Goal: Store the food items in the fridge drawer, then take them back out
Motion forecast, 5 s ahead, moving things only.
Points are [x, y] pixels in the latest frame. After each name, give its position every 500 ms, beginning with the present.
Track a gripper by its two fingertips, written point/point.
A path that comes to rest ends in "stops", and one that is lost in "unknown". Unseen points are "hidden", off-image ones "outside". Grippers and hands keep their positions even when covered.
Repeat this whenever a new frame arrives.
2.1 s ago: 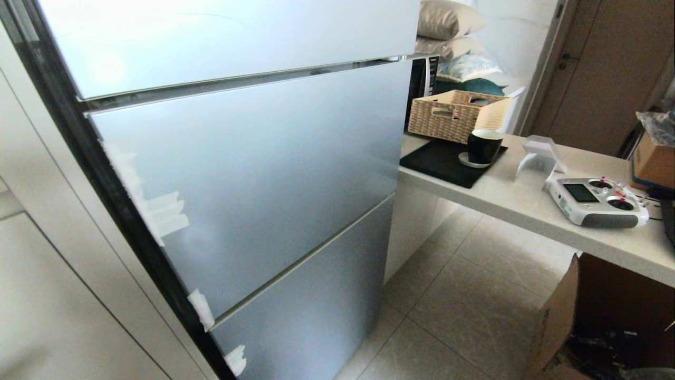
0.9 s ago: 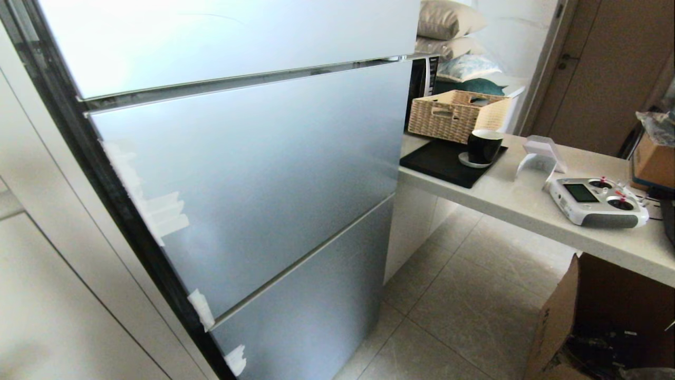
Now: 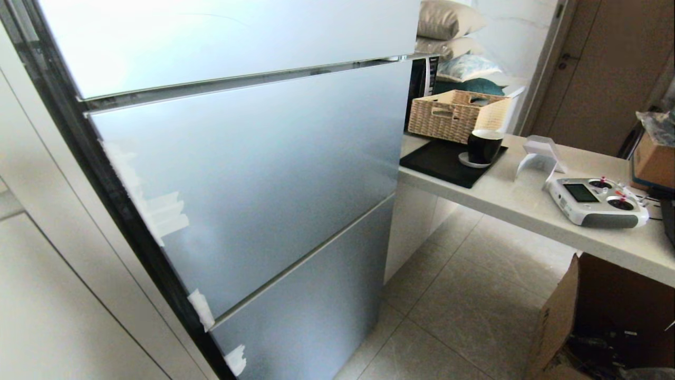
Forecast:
robot's left gripper: outside [44, 193]/[46, 192] [80, 164]/[82, 163] [104, 163]/[106, 162] [124, 170]/[126, 169] [123, 172]/[124, 171] [119, 183]/[120, 182] [134, 193]/[135, 192] [112, 195]/[114, 193] [79, 196]/[81, 194] [115, 184]/[116, 182]

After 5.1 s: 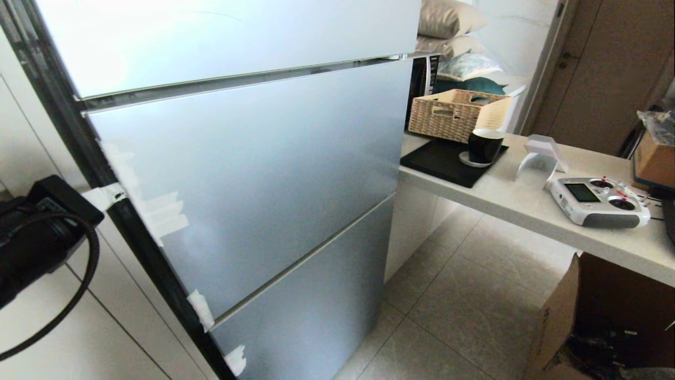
silver fridge door: [266, 171] [266, 172] [268, 180] [272, 188] [278, 200] [302, 212] [423, 220] [526, 201] [537, 179] [534, 167] [533, 165]
robot's left gripper: [118, 183]/[120, 182] [134, 188]/[135, 186] [139, 201]/[140, 200] [154, 218]/[155, 217] [179, 230]/[179, 229] [216, 252]/[217, 252] [222, 259]/[223, 258] [171, 256]/[172, 256] [29, 304]/[32, 304] outside outside

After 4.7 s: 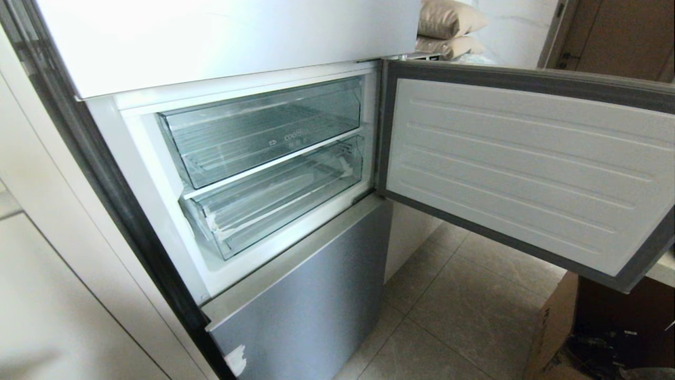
silver fridge door: [533, 164] [534, 166] [534, 167] [537, 168] [591, 174] [620, 177] hidden hidden hidden hidden hidden
robot's right gripper: outside outside outside outside outside outside outside outside outside [567, 310]/[590, 298] [499, 259]/[534, 250]

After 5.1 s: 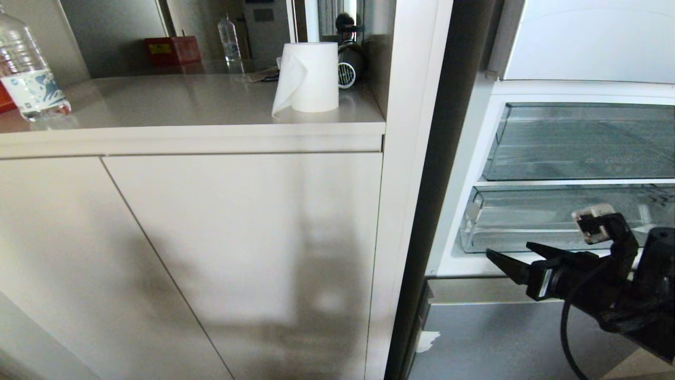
robot's right gripper: [488, 252]/[527, 244] [472, 234]/[520, 230] [465, 221]/[513, 219] [462, 216]/[510, 214] [458, 213]/[505, 212] [459, 213]/[485, 211] [468, 215]/[470, 215] [479, 228]/[480, 228] [471, 228]/[496, 227] [467, 225]/[507, 225] [459, 221]/[504, 221]

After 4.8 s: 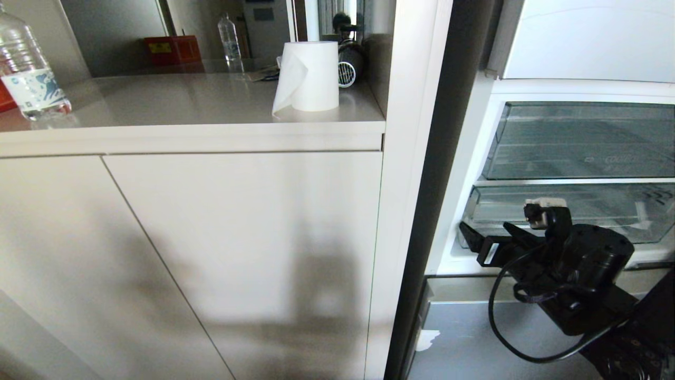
robot's right gripper: [461, 223]/[504, 223] [458, 215]/[504, 214] [457, 210]/[503, 209] [469, 210]/[477, 209] [464, 214]/[466, 214] [477, 234]/[478, 234] [482, 238]/[496, 237] [475, 230]/[509, 226] [464, 215]/[505, 210] [459, 212]/[502, 207] [457, 209]/[500, 205]

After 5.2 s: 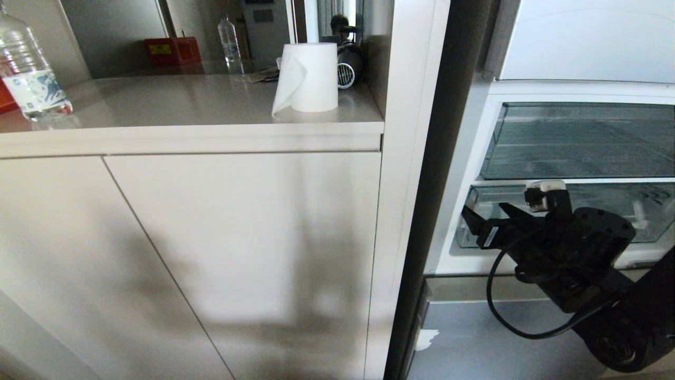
robot's right gripper: [457, 208]/[495, 205] [463, 210]/[466, 210] [462, 211]/[464, 211] [473, 223]/[474, 222] [482, 226]/[482, 226] [486, 224]/[487, 224] [489, 225]/[495, 224] [472, 232]/[505, 228] [462, 214]/[504, 211] [466, 210]/[513, 208] [464, 207]/[512, 206]

